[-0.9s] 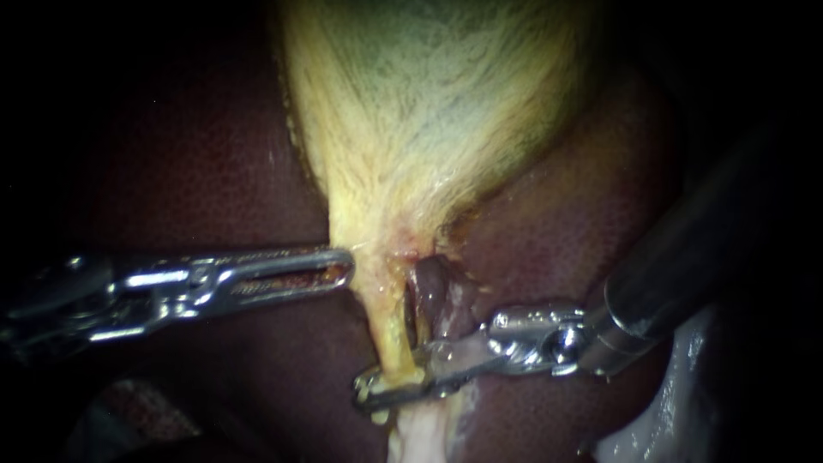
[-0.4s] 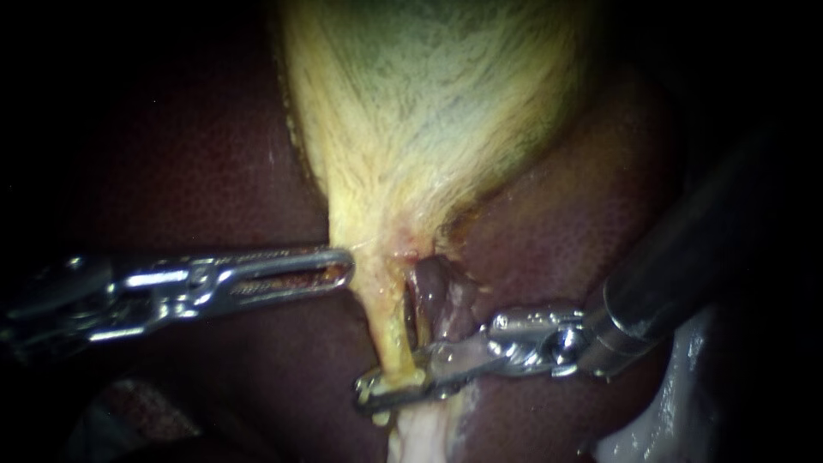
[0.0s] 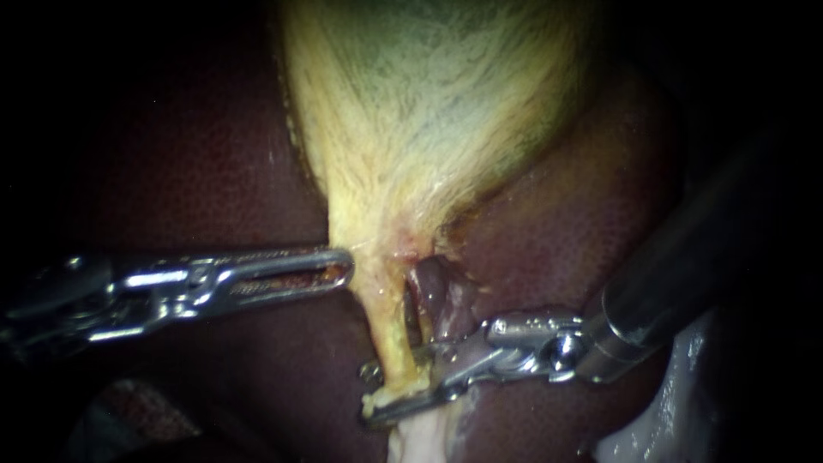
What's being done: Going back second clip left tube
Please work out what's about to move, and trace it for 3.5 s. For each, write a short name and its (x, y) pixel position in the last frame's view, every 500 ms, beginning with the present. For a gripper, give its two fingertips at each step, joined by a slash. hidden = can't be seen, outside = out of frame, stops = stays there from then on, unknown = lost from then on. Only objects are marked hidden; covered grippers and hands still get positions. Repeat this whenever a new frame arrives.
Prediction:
white surgical clip: (391, 394) (396, 390) (402, 396) (396, 397) (393, 379) stops
right gripper: (365, 372)/(368, 419) (366, 350)/(375, 415) (373, 351)/(384, 423) (368, 369)/(381, 442) (375, 352)/(396, 416) (423, 317)/(439, 387) (473, 289)/(484, 367) (500, 273)/(512, 355)

